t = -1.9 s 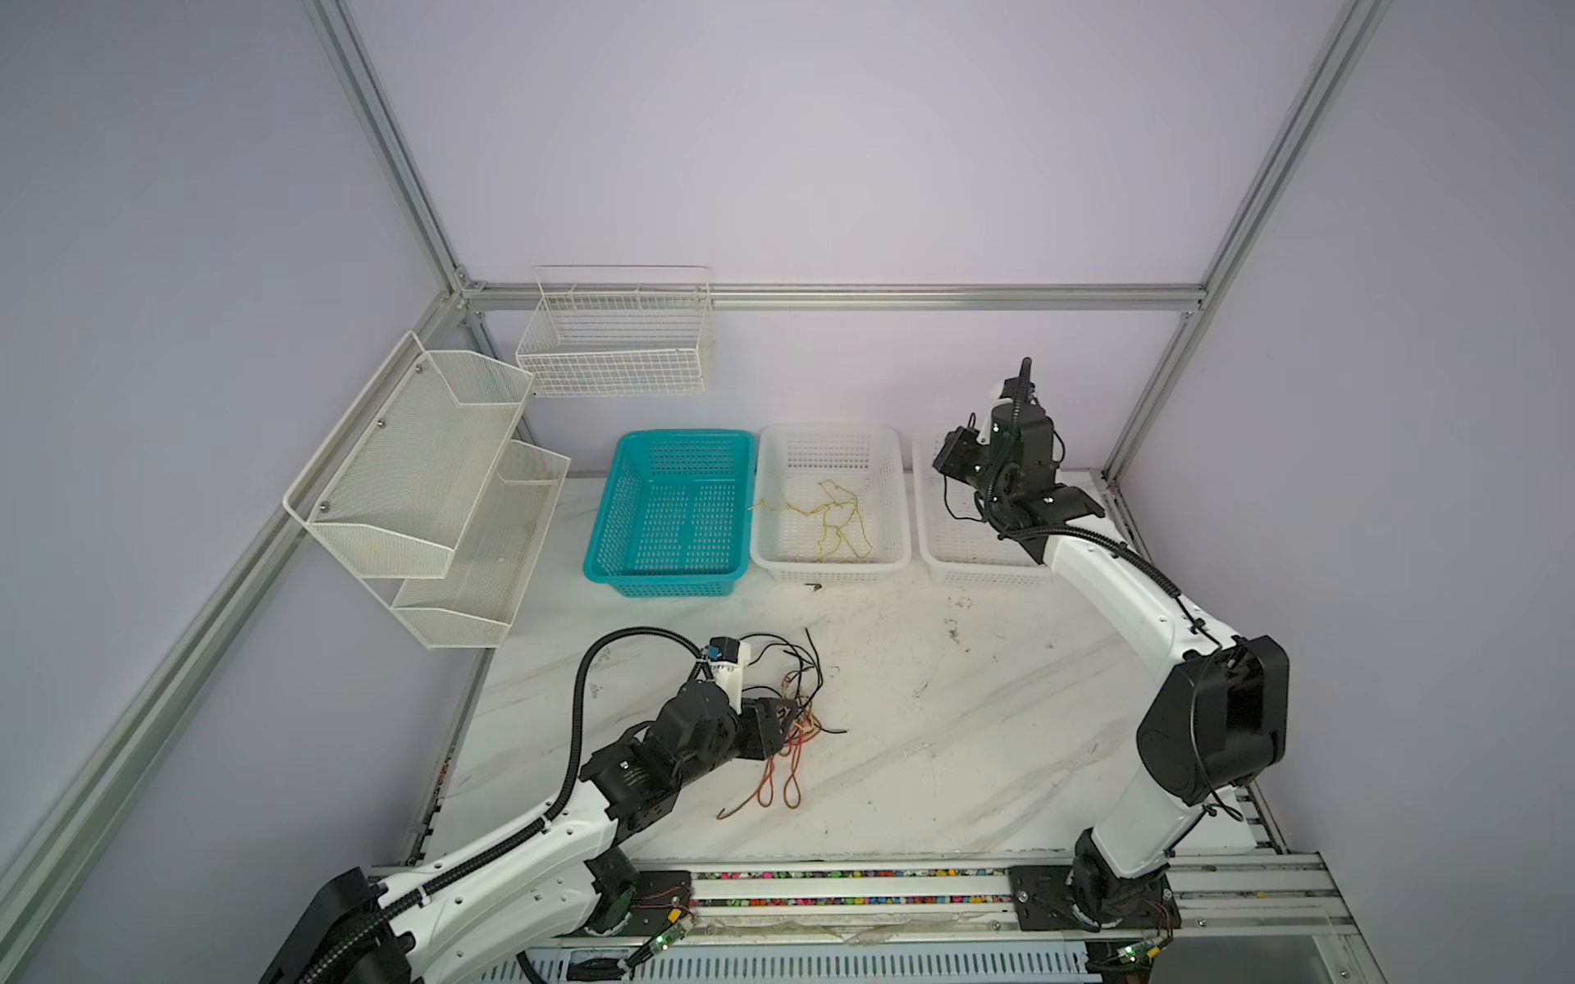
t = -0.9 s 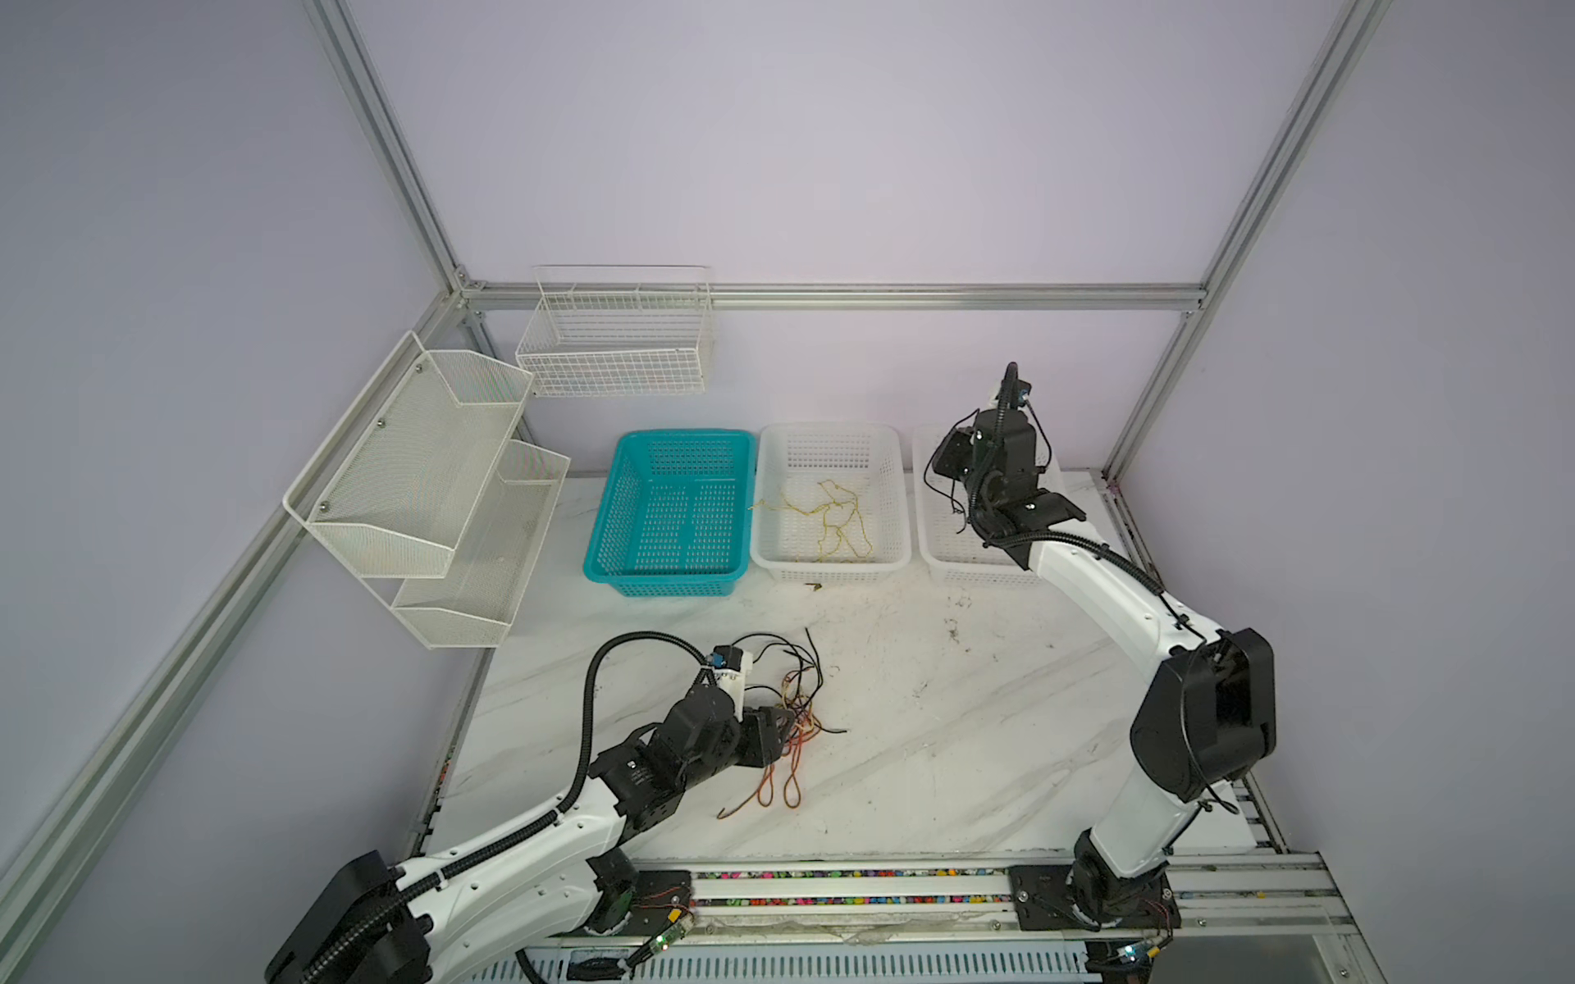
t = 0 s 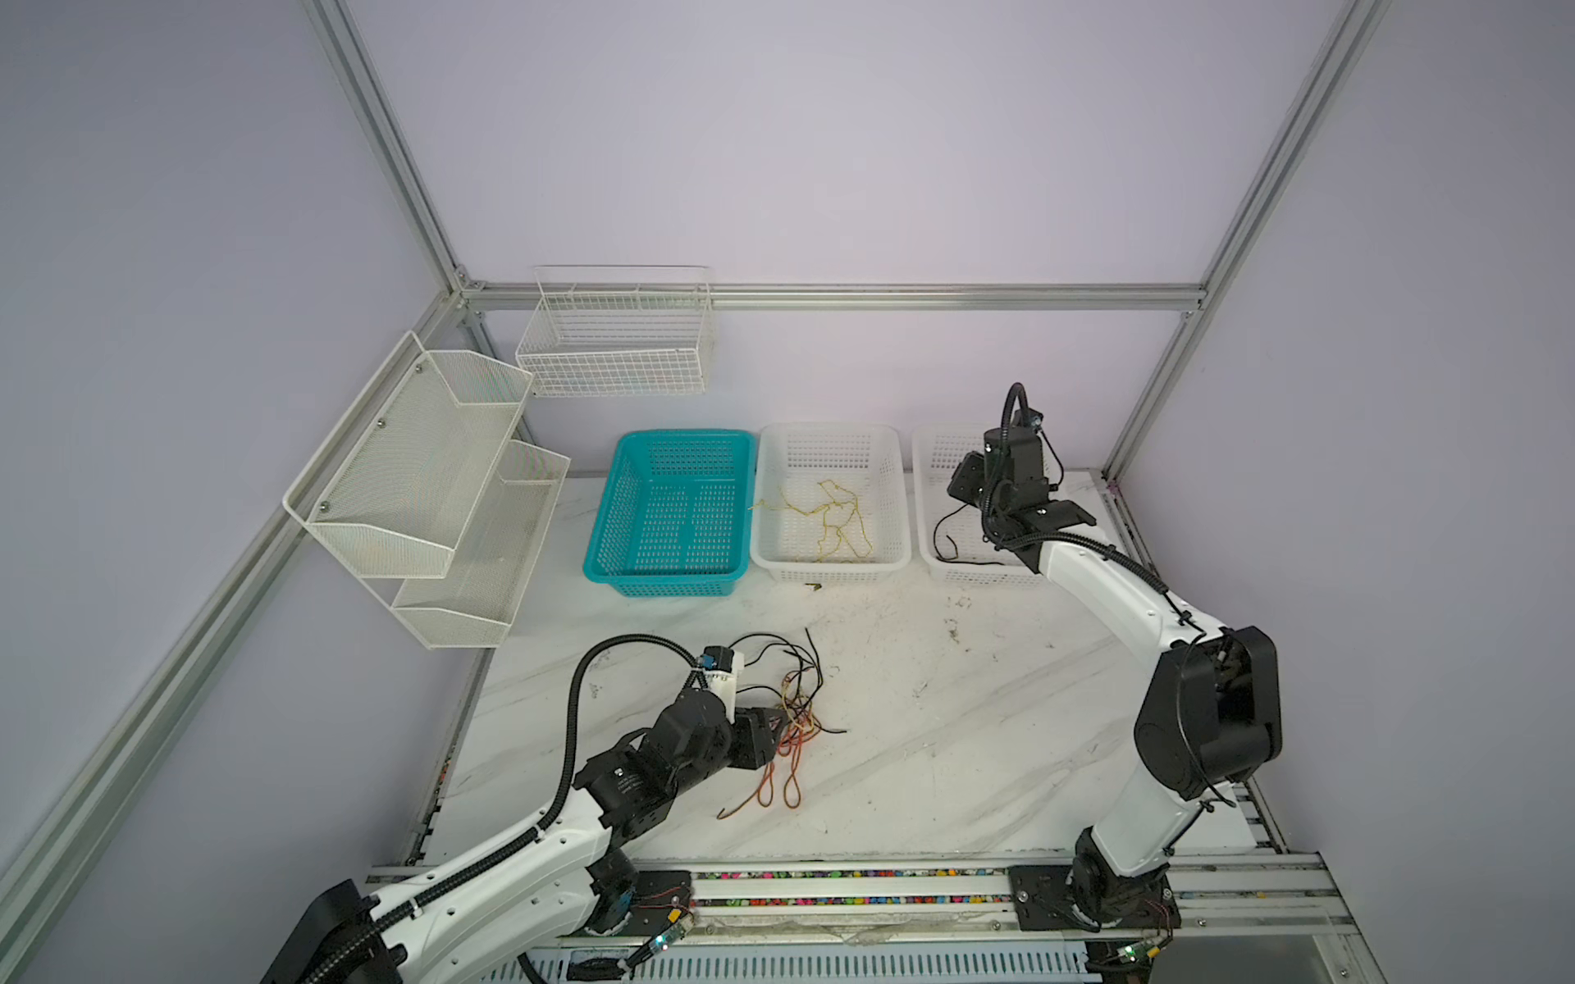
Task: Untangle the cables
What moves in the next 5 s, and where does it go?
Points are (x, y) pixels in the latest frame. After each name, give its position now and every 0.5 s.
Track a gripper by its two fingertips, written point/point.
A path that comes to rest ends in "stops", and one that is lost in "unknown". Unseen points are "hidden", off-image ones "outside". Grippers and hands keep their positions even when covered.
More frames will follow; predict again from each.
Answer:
long black cable: (787, 674) (784, 674) (776, 674) (768, 676) (781, 650) (811, 604) (898, 552) (896, 605) (857, 681) (847, 696) (847, 696)
long red cable: (778, 763) (778, 763) (778, 763) (778, 763) (780, 760) (784, 755) (799, 757) (813, 764) stops
short red cable: (795, 731) (795, 731) (795, 731) (795, 731) (796, 729) (798, 726) (816, 738) (836, 751) stops
yellow cable: (792, 711) (792, 711) (792, 711) (792, 711) (793, 708) (796, 705) (811, 720) (831, 734) stops
robot's left gripper: (755, 713)/(786, 715) (747, 710)/(782, 712) (727, 729)/(762, 726) (721, 744)/(755, 738) (725, 745)/(756, 740) (731, 745)/(756, 741) (735, 744)/(754, 741) (745, 742)/(747, 742) (748, 746)/(755, 745) (762, 735)/(784, 731) (773, 734)/(794, 731)
robot's right gripper: (965, 463)/(984, 471) (893, 535)/(915, 537) (802, 667)/(823, 661) (790, 670)/(799, 668) (810, 632)/(811, 631) (889, 508)/(890, 507) (1055, 365)/(1056, 365) (1030, 443)/(1031, 443) (931, 644)/(932, 644) (882, 694)/(897, 694) (860, 706)/(879, 707)

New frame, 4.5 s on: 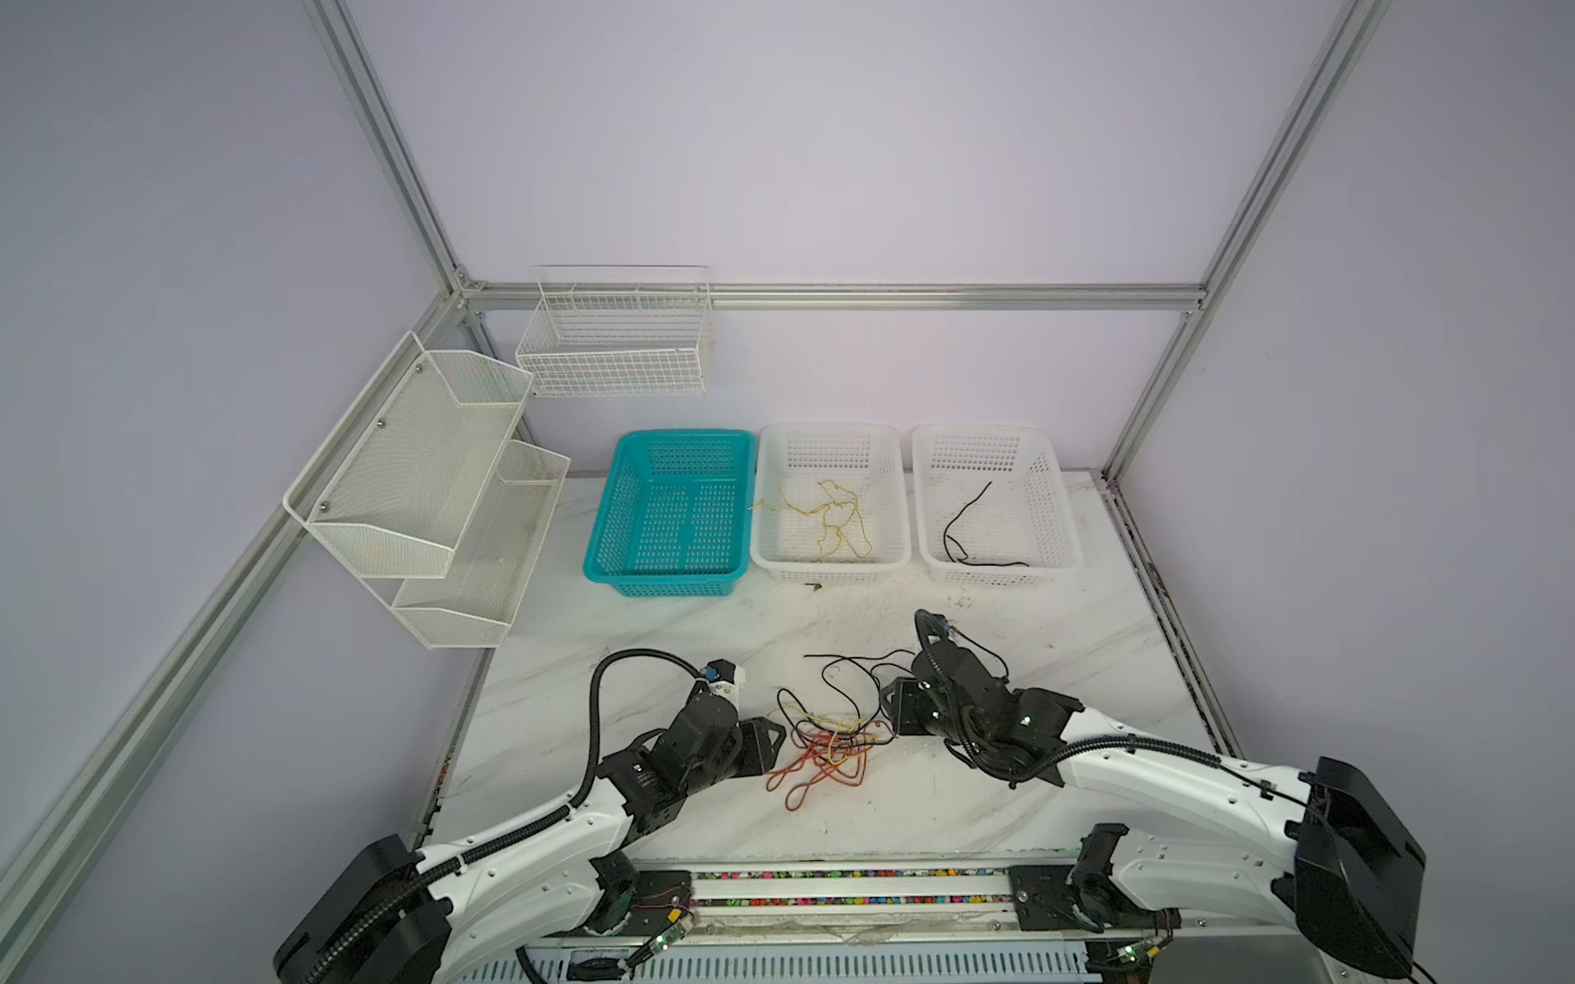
long black cable: (847, 696) (847, 696) (847, 696) (856, 694) (867, 692) (869, 691) (875, 691) (872, 697) (886, 667) (871, 679) (847, 686)
long red cable: (815, 765) (815, 765) (815, 765) (815, 765) (815, 765) (813, 765) (810, 761) (804, 754) (824, 763) (827, 807) (827, 807)
short red cable: (839, 753) (839, 753) (839, 753) (837, 753) (833, 753) (830, 753) (825, 749) (826, 728) (881, 649) (866, 674) (842, 674)
yellow cable: (834, 733) (834, 733) (834, 733) (832, 733) (830, 733) (827, 735) (823, 730) (832, 693) (893, 593) (881, 603) (839, 617)
robot's left gripper: (762, 735)/(784, 731) (773, 734)/(794, 731) (779, 736)/(799, 732) (780, 738)/(800, 734) (780, 738)/(799, 734) (779, 740)/(798, 736) (781, 740)/(800, 736) (807, 731)/(808, 731) (810, 731)/(811, 731) (798, 708)/(823, 706) (806, 694)/(834, 699)
robot's right gripper: (882, 694)/(897, 694) (860, 706)/(879, 707) (858, 692)/(878, 694) (851, 729)/(876, 719) (840, 733)/(866, 719) (846, 729)/(868, 716) (845, 716)/(846, 715) (854, 690)/(855, 690) (917, 618)/(919, 618) (908, 632)/(910, 632) (870, 650)/(871, 650)

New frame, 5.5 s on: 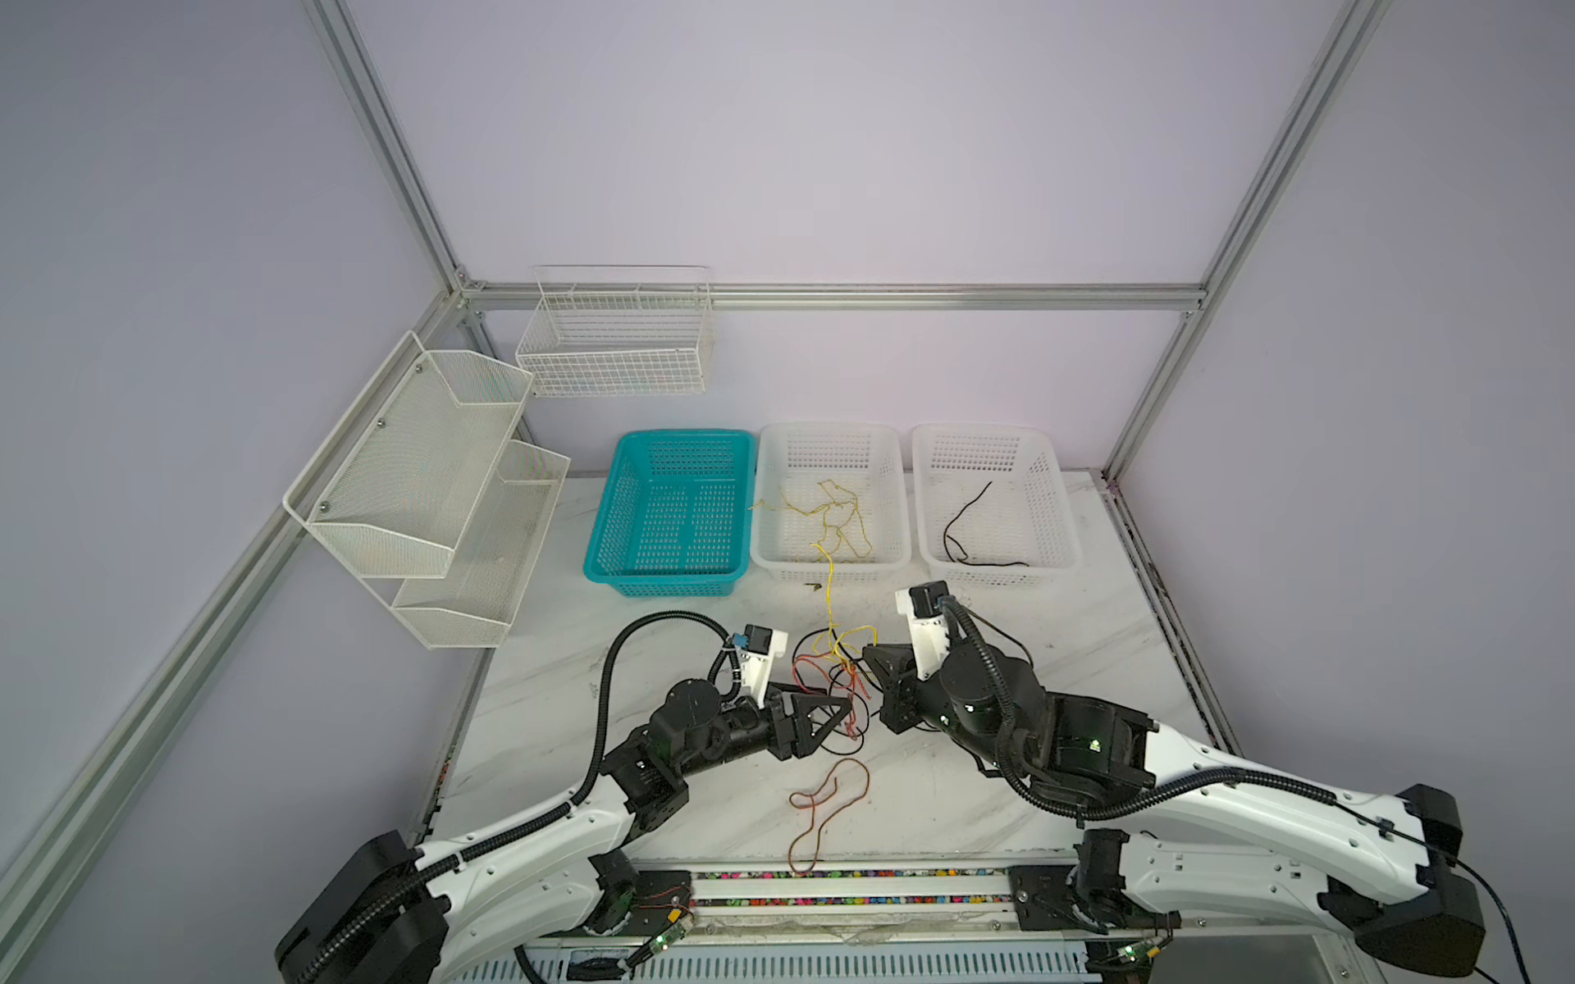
long red cable: (827, 807) (827, 807) (831, 790) (814, 771) stops
short red cable: (834, 679) (839, 686) (847, 674) (912, 609) (887, 636) (850, 657) (834, 663) (826, 662) (791, 654) (768, 669) (760, 627)
yellow cable: (837, 615) (834, 617) (863, 607) (961, 540) (927, 571) (889, 591) (870, 601) (868, 607) (932, 600) (1004, 556) (979, 581)
robot's left gripper: (827, 694)/(850, 706) (836, 700)/(849, 707) (836, 701)/(837, 701) (805, 726)/(807, 727) (788, 717)/(816, 716) (800, 695)/(826, 701) (815, 679)/(829, 689) (816, 684)/(816, 684) (767, 680)/(768, 680) (737, 697)/(739, 696) (728, 649)/(730, 648)
robot's right gripper: (866, 651)/(867, 650) (863, 652)/(864, 652) (884, 641)/(886, 641) (983, 577)/(985, 576) (949, 605)/(950, 604) (916, 622)/(918, 622) (895, 631)/(896, 630) (897, 630)/(898, 630) (965, 613)/(967, 613) (1049, 583)/(1050, 583) (1015, 603)/(1017, 603)

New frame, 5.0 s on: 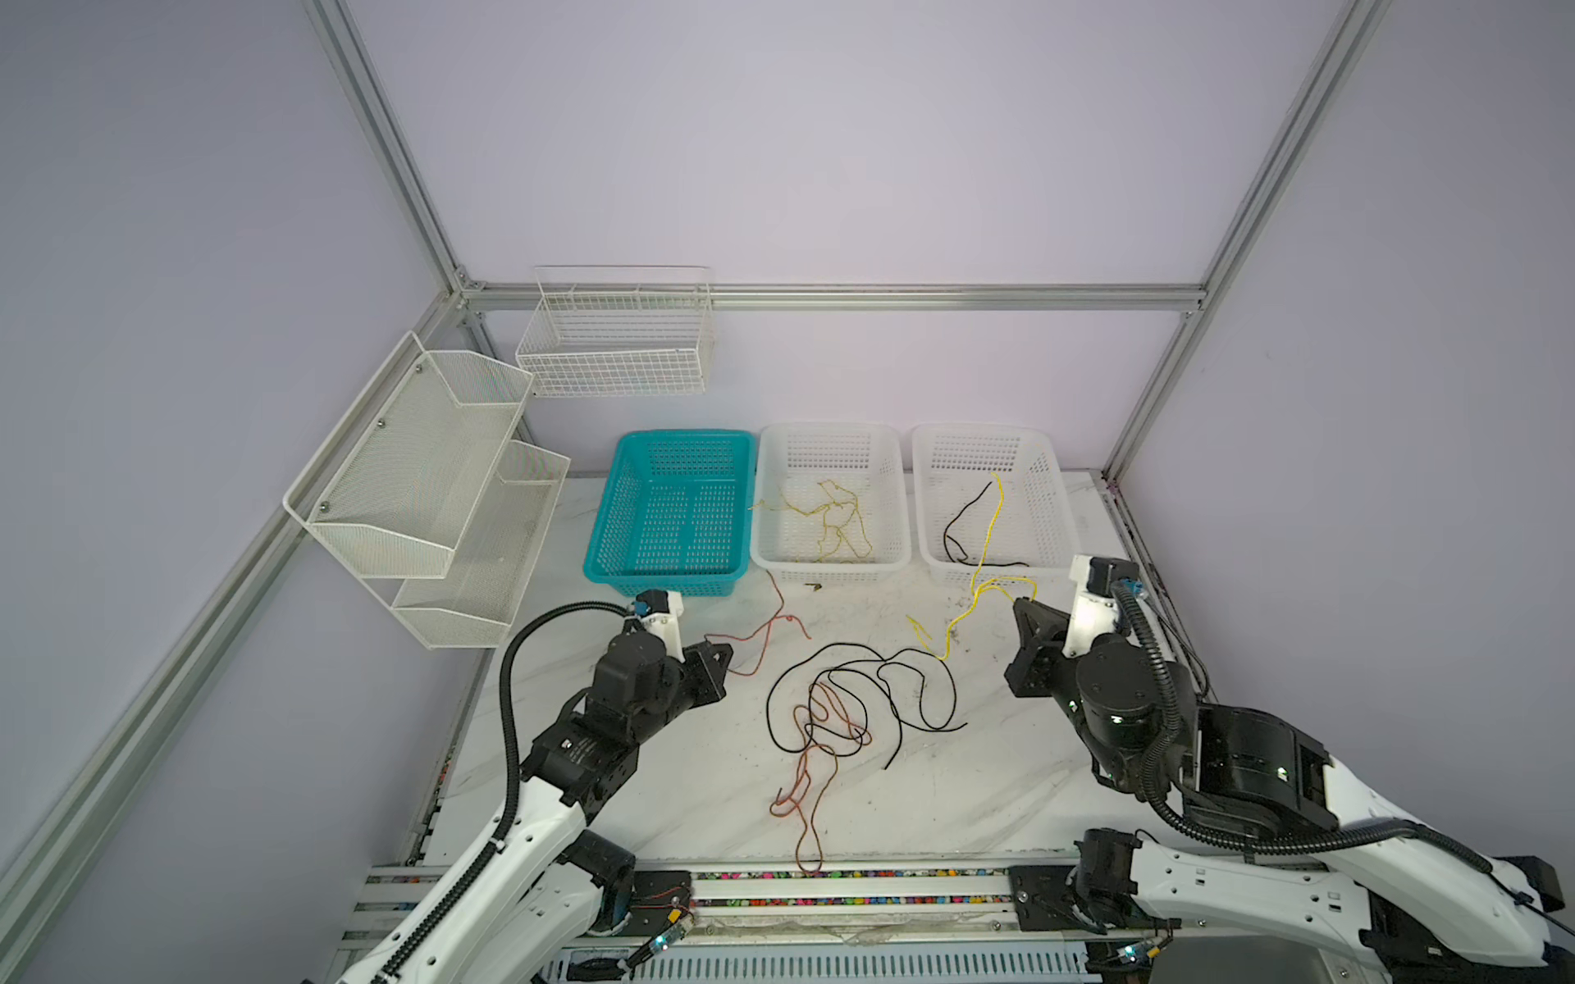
short red cable: (760, 627) (737, 525) (710, 503) (702, 519) (697, 539) (684, 543) stops
yellow cable: (979, 581) (940, 611) (933, 632) (933, 635) (935, 635) (935, 635) (932, 635) (913, 614) (888, 584) (845, 524) (832, 522)
robot's left gripper: (728, 649)/(730, 648) (698, 544)/(700, 543) (672, 521)/(673, 520) (674, 522)/(676, 522) (672, 531)/(684, 525) (665, 522)/(691, 510) (638, 462)/(686, 442) (595, 533)/(666, 519) (589, 614)/(660, 601) stops
robot's right gripper: (1015, 603)/(1017, 603) (976, 625)/(978, 625) (971, 638)/(972, 637) (970, 642)/(972, 642) (973, 643)/(974, 642) (973, 642)/(974, 642) (968, 643)/(969, 643) (948, 641)/(949, 641) (917, 598)/(919, 598) (875, 509)/(876, 509) (838, 492)/(839, 492)

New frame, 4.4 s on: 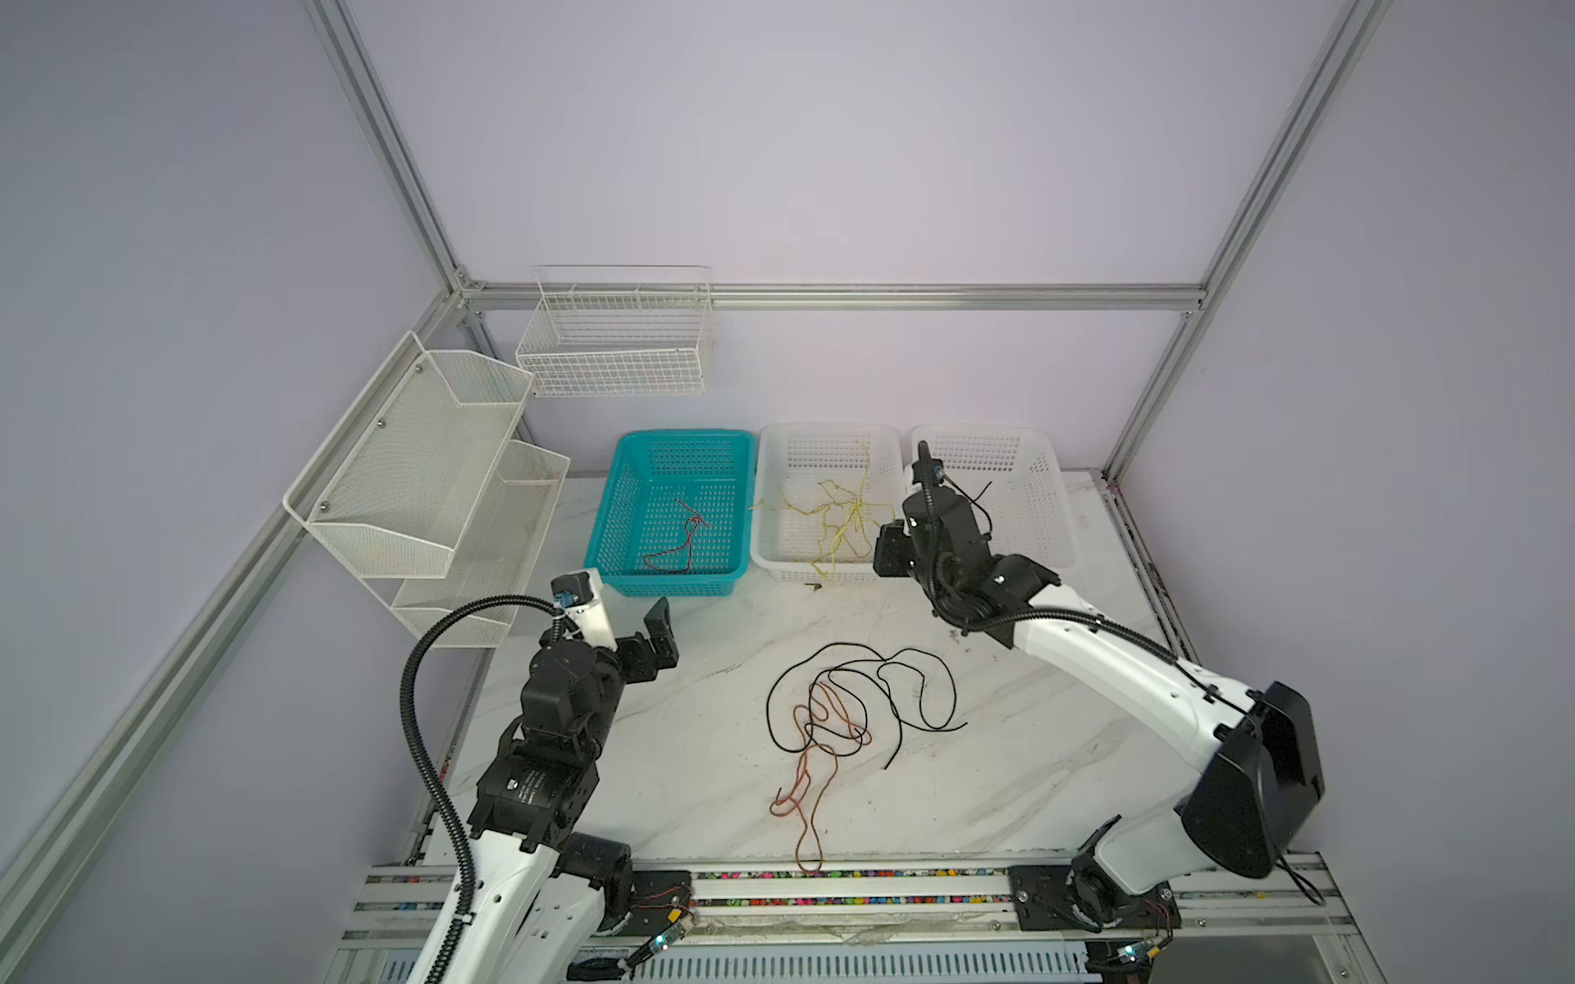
robot's left gripper: (594, 611)/(666, 602) (589, 611)/(663, 603) (588, 612)/(662, 605) (590, 614)/(664, 606) (590, 613)/(664, 605) (590, 613)/(664, 605) (610, 612)/(682, 610) (623, 613)/(693, 615) stops
robot's right gripper: (890, 528)/(891, 528) (849, 486)/(850, 486) (834, 508)/(834, 508) (863, 506)/(864, 506) (858, 488)/(868, 489) (851, 457)/(881, 462) (850, 495)/(886, 496) (918, 611)/(956, 613) (925, 660)/(959, 663) (927, 664)/(956, 665) (928, 663)/(929, 663)

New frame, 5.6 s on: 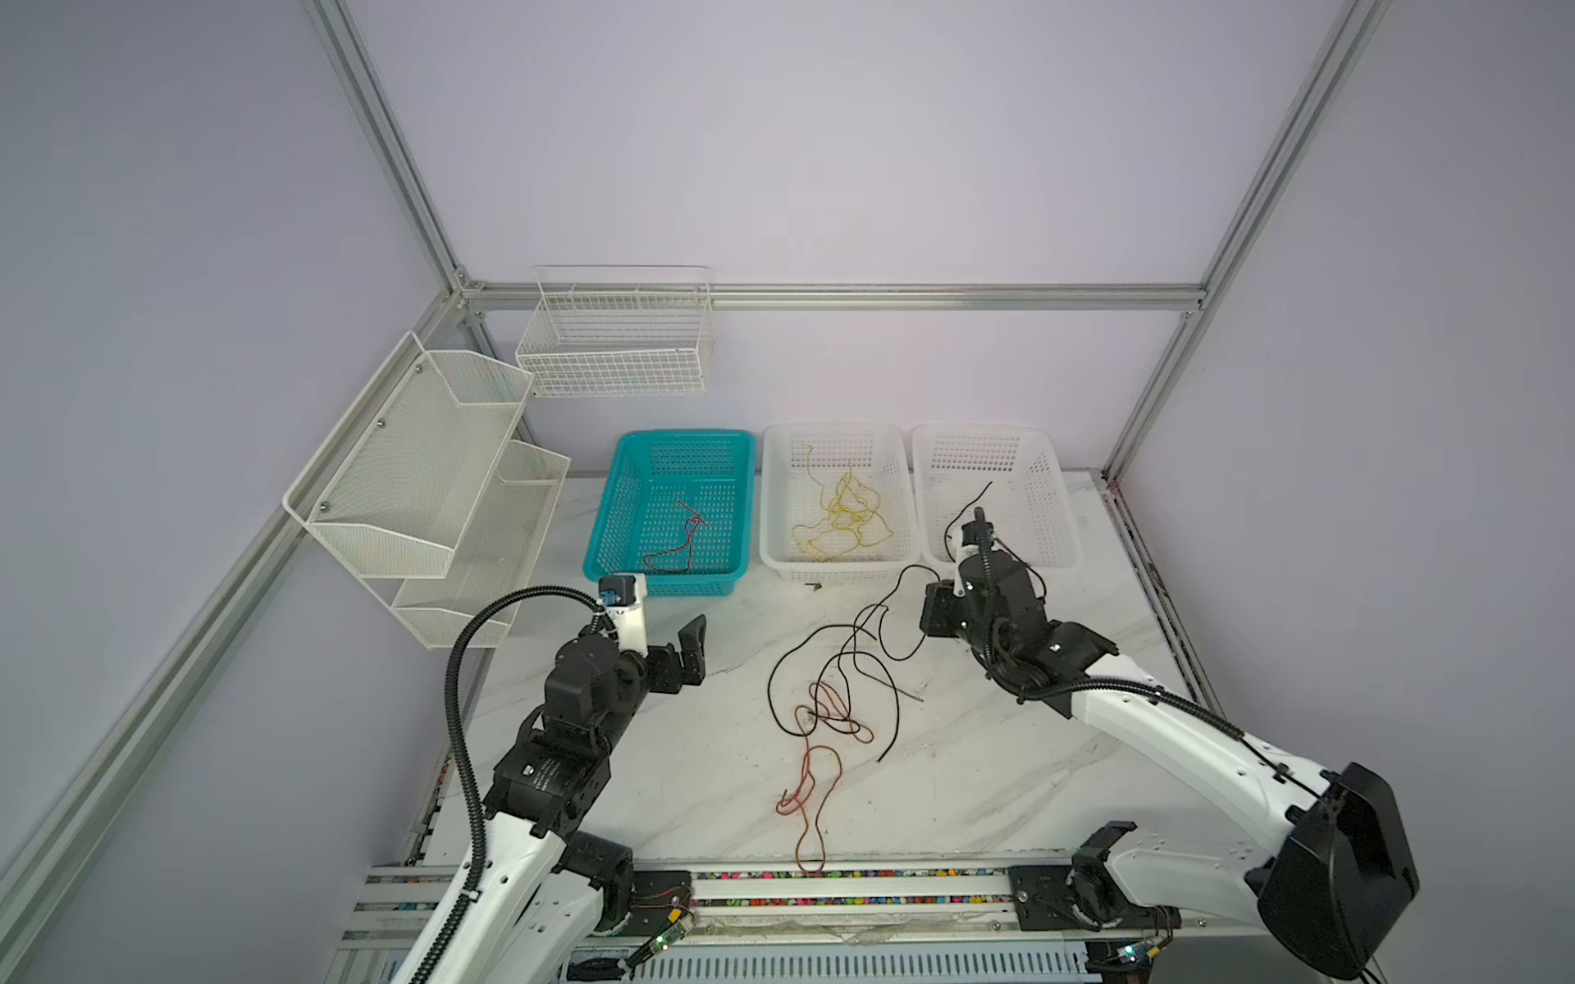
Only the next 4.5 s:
long black cable: (856, 654) (880, 629) (886, 611) (891, 600) (905, 598) (912, 605) (922, 608) (931, 609) (939, 607) (942, 603)
long red cable: (817, 765) (849, 717) (855, 702) (856, 696) (861, 693) stops
robot's left gripper: (635, 615)/(704, 619) (642, 616)/(709, 622) (660, 618)/(724, 629) (756, 633)/(797, 660) (787, 654)/(828, 702) (823, 657)/(852, 717) (842, 674)/(857, 721) (851, 694)/(860, 730) (855, 707)/(858, 722) (856, 719)/(856, 721)
robot's right gripper: (930, 588)/(931, 588) (946, 529)/(947, 529) (955, 492)/(956, 491) (953, 486)/(954, 485) (966, 471)/(966, 471) (972, 475)/(972, 474) (978, 471)/(978, 470) (987, 459)/(987, 459) (986, 455)/(986, 454) (999, 438)/(999, 437)

